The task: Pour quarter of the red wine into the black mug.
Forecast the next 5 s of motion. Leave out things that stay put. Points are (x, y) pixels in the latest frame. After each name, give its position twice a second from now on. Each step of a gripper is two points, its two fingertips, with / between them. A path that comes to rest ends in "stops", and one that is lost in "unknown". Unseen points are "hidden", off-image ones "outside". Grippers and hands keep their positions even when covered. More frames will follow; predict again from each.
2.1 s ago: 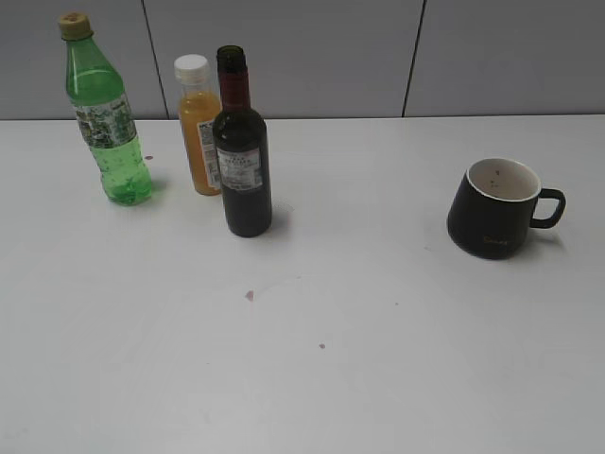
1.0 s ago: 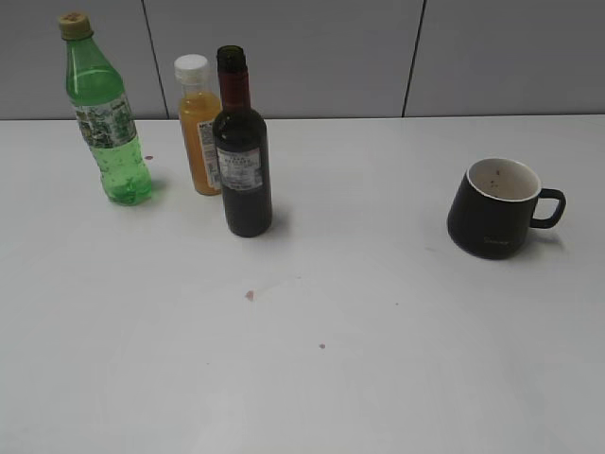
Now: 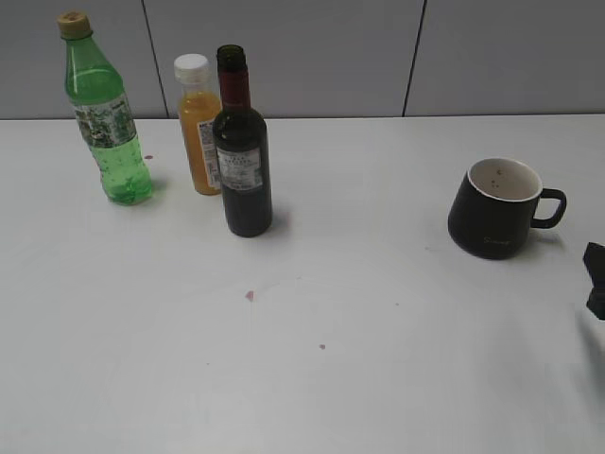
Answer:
black mug: (499, 208) (499, 208) (499, 208) (499, 208) (499, 208) (499, 208) (499, 208) (499, 208) (502, 209) (509, 209) (486, 207)
robot's right gripper: outside (593, 221)/outside (586, 214)/outside (580, 211)/outside (573, 210)/outside (563, 209)/outside (560, 201)/outside (553, 198)/(603, 199) (554, 200)/(596, 200) (569, 197)/(573, 197) (559, 168)/(563, 168)

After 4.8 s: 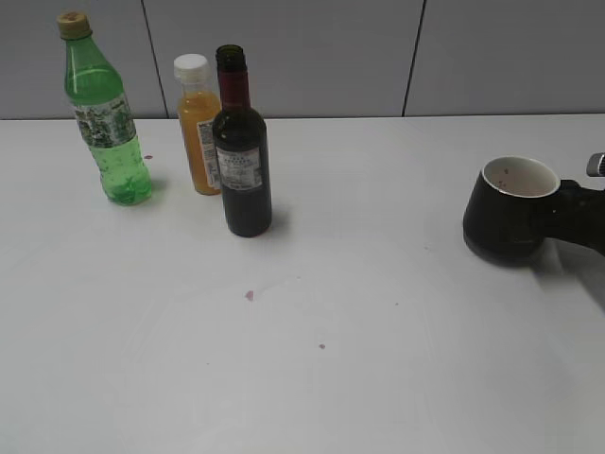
black mug: (512, 208) (458, 207) (381, 213) (318, 231) (315, 259) (311, 277) (305, 277) stops
robot's right gripper: (570, 188)/(574, 187) (524, 168)/(527, 167) (381, 143)/(383, 141) (303, 192)/(304, 189) (300, 221)/(301, 218) (300, 221)/(300, 218) (298, 227)/(303, 210) (338, 228)/(342, 210) (386, 142)/(400, 129) (483, 106)/(531, 101) (546, 121)/(601, 127)

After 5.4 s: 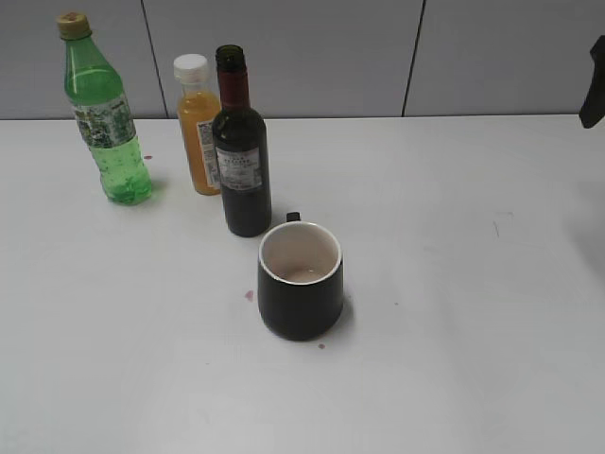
robot's left gripper: outside outside outside outside outside outside outside outside outside outside/(40, 42) (117, 97)/(175, 128)
robot's right gripper: (597, 115)/outside outside outside outside stops

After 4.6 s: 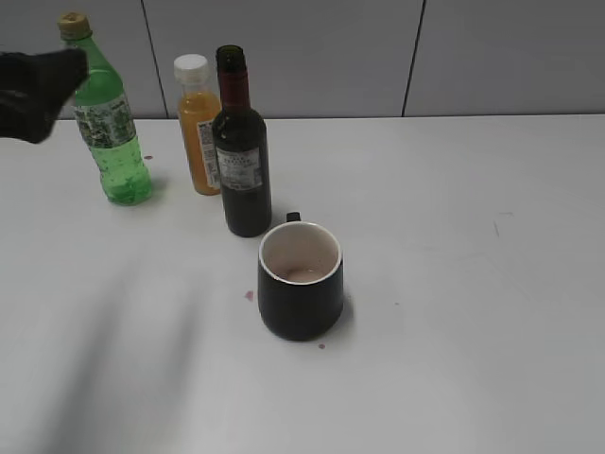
red wine bottle: (241, 151) (241, 151) (241, 151) (241, 151) (241, 151) (241, 151) (241, 147) (228, 137) (187, 140) (169, 166) (148, 185)
robot's left gripper: outside/(77, 61) (136, 113)/(191, 144) (175, 148)/(223, 174) (210, 143)/(254, 169) (239, 136)/(280, 157) (245, 144)/(283, 165) (249, 146)/(280, 165) (237, 126)/(270, 144) (182, 140)/(224, 158) (160, 175)/(210, 192) (129, 184)/(186, 196)

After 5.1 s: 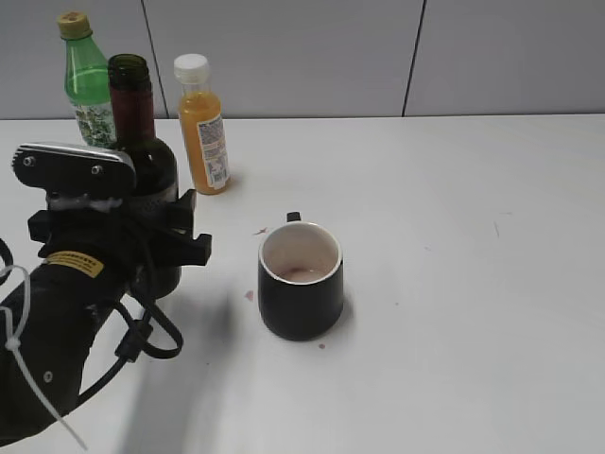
red wine bottle: (144, 186) (138, 187) (137, 193) (144, 199) (142, 199) (147, 202) (151, 204) (150, 203) (156, 203) (176, 197) (182, 179)
robot's left gripper: (128, 187)/(184, 199) (124, 181)/(180, 200) (121, 176)/(167, 213) (128, 171)/(161, 217) (126, 160)/(152, 208) (134, 160)/(152, 209) (145, 164)/(153, 212) (147, 163)/(150, 211) (145, 163)/(153, 211) (167, 159)/(187, 206) (164, 164)/(211, 195)

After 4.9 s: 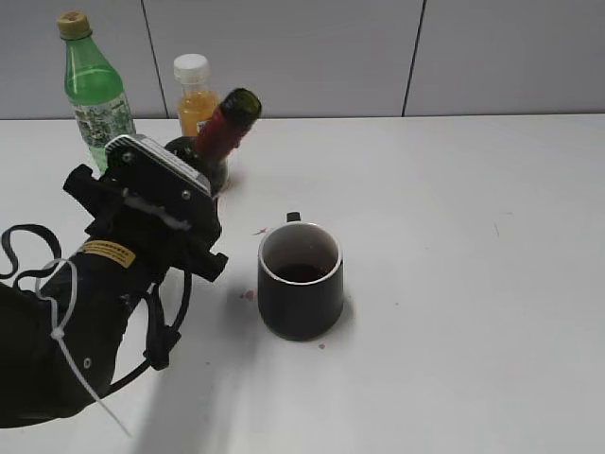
red wine bottle: (179, 180) (198, 174) (194, 167) (180, 162) (217, 140) (257, 135) (262, 142) stops
robot's left gripper: (160, 164)/(205, 197) (185, 167)/(236, 189) (200, 163)/(248, 183) (190, 159)/(226, 184) (227, 130)/(258, 156) (272, 127)/(301, 152) (266, 136)/(297, 157) (267, 140)/(298, 160) (267, 130)/(301, 150) (258, 51)/(297, 73) outside

